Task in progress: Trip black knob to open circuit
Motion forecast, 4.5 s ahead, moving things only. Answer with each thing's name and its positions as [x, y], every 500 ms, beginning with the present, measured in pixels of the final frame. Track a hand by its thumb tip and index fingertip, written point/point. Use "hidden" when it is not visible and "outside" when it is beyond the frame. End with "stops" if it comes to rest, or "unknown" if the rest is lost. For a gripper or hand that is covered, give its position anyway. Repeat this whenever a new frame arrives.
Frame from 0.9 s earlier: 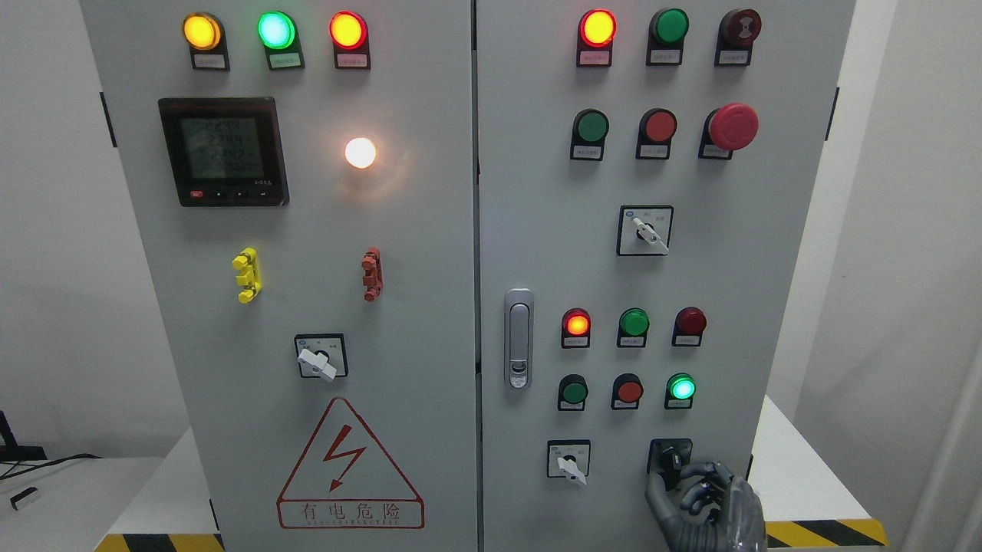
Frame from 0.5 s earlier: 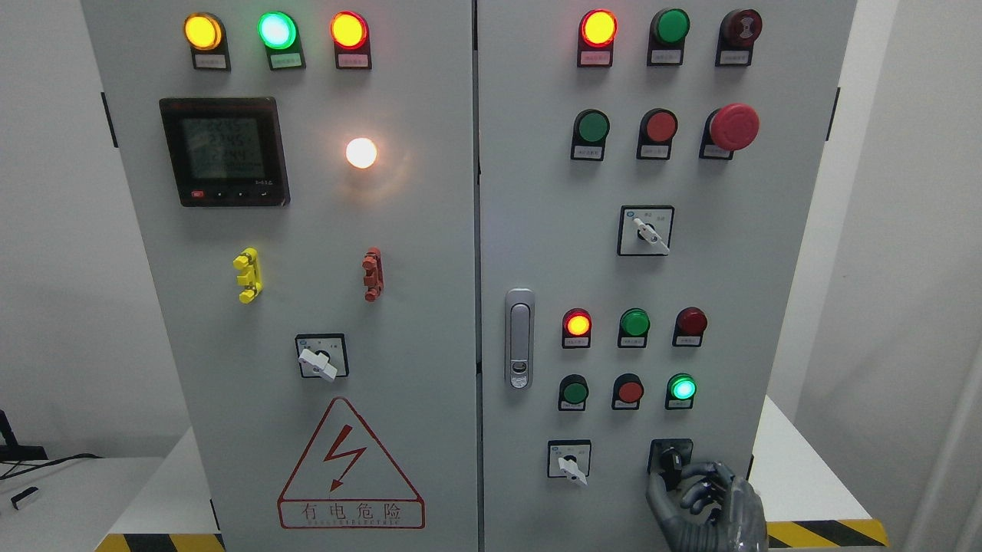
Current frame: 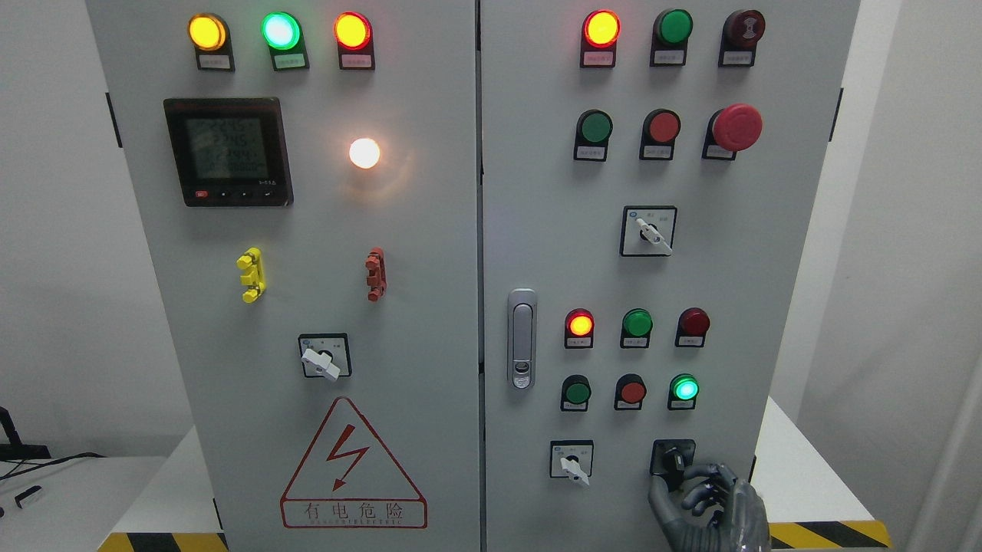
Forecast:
right robot hand: [655, 478]/[684, 472] [664, 480]/[692, 474] [672, 479]/[695, 470] [677, 479]/[700, 468] [682, 488]/[706, 474] [689, 501]/[712, 484] [694, 523]/[722, 498] [708, 536]/[731, 520] outside outside

